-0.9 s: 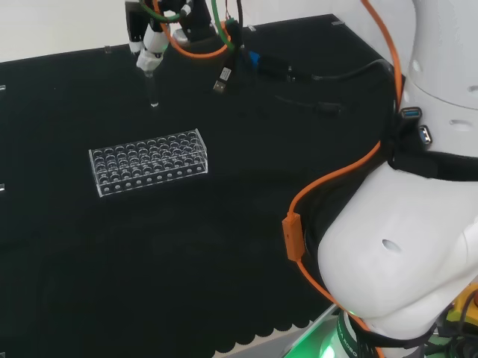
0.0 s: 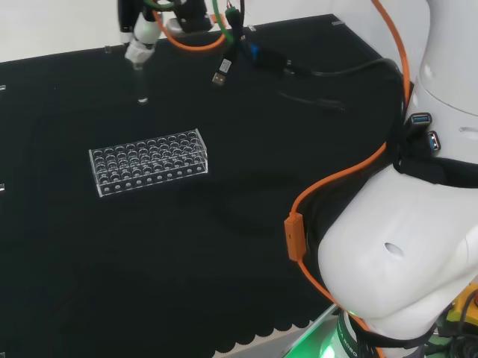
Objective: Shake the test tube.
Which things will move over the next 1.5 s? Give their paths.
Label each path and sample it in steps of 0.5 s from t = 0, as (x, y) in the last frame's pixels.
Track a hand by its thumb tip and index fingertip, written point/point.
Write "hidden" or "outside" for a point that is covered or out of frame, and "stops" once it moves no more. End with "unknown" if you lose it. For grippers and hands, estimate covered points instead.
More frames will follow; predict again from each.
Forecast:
clear test tube: (139, 77) (113, 81) (152, 77) (160, 78)
robot hand: (137, 62)/(130, 48) (111, 65)/(103, 50) (150, 61)/(141, 47) (158, 64)/(150, 49)

